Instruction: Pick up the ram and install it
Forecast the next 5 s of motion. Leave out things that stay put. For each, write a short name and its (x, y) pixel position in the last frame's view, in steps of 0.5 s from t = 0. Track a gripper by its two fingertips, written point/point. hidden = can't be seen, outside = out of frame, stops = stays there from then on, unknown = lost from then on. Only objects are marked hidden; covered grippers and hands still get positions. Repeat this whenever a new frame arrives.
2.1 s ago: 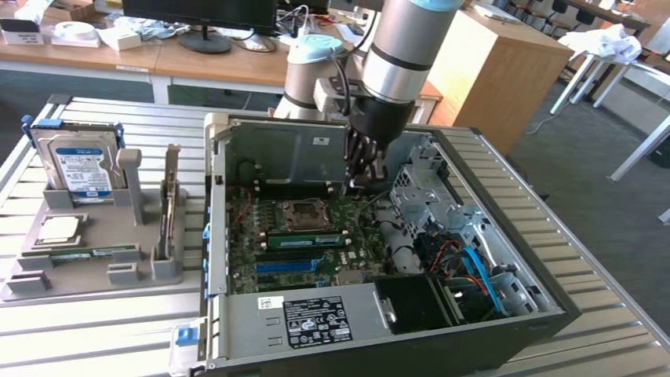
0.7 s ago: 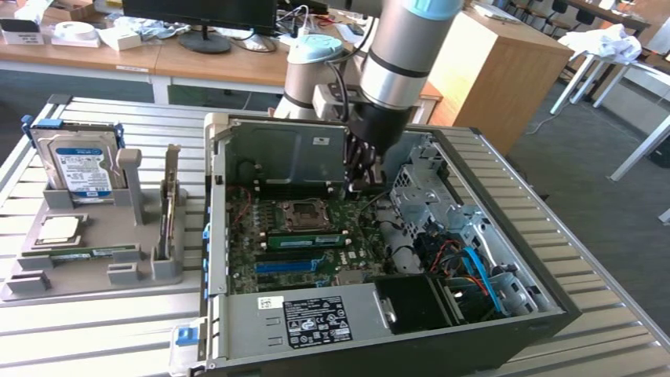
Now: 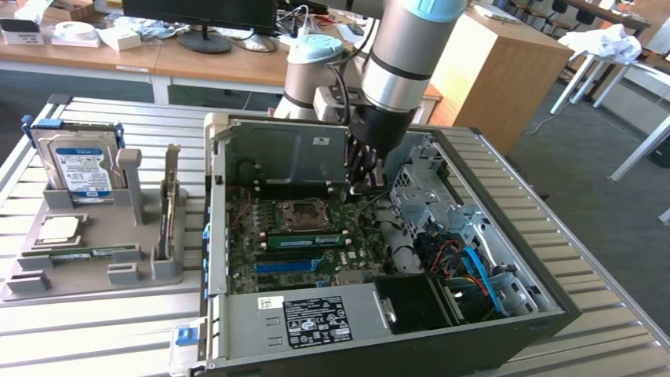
gripper: (349, 200)/(349, 200) (349, 200)/(349, 200) (348, 202)/(348, 202) (348, 205)/(348, 205) (347, 208)/(347, 208) (346, 210)/(346, 210) (345, 212)/(345, 212) (344, 214)/(344, 214) (344, 216)/(344, 216) stops

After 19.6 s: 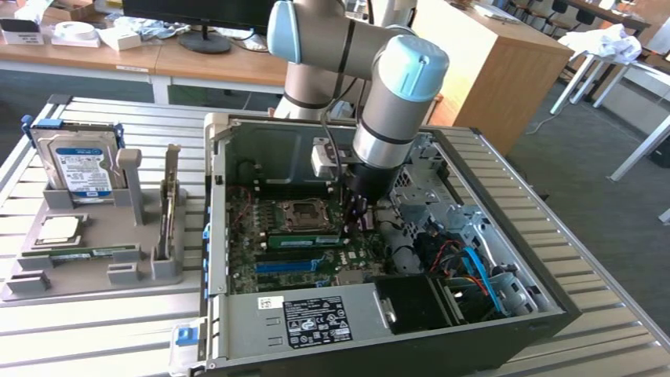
gripper: (344, 235)/(344, 235) (344, 234)/(344, 234) (345, 231)/(345, 231) (347, 227)/(347, 227) (347, 224)/(347, 225) (348, 223)/(348, 223) (348, 223)/(348, 223) (344, 223)/(345, 223) (328, 223)/(328, 223) (318, 223)/(318, 223) (313, 223)/(313, 223)

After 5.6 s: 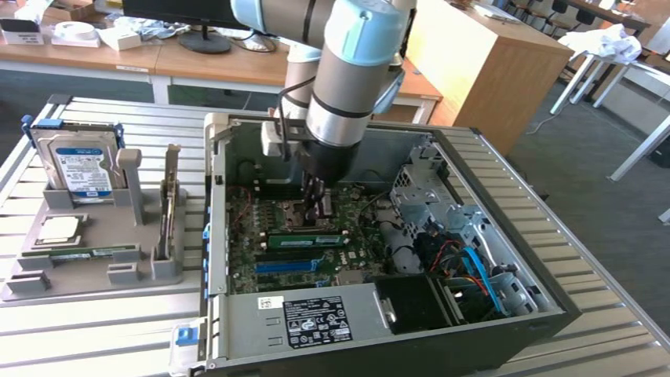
gripper: (307, 224)/(307, 224) (301, 224)/(301, 224) (297, 224)/(297, 224) (297, 224)/(297, 224) (297, 225)/(297, 225) (297, 226)/(297, 226) (297, 226)/(297, 226) (296, 227)/(296, 227) (296, 229)/(296, 229) stops

